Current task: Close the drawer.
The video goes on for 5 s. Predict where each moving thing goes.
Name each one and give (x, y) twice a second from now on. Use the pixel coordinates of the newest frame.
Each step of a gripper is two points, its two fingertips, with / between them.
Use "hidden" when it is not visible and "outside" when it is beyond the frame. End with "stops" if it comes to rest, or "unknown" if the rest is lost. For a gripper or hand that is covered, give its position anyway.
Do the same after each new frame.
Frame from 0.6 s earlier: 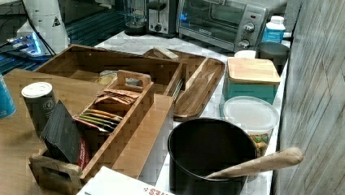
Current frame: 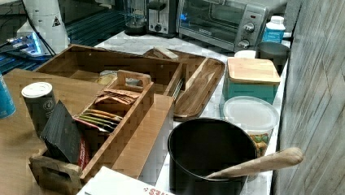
wooden drawer: (114, 75) (114, 75) (114, 75) (114, 75) (114, 75) (114, 75) (114, 75) (111, 77) (109, 80) (106, 82) hidden
black robot gripper: outside outside outside outside (169, 34)/(173, 34) (159, 45)/(163, 46) (148, 56)/(153, 57) (143, 59)/(148, 60) (138, 62)/(143, 63) (133, 66)/(137, 66) (117, 78)/(122, 79)

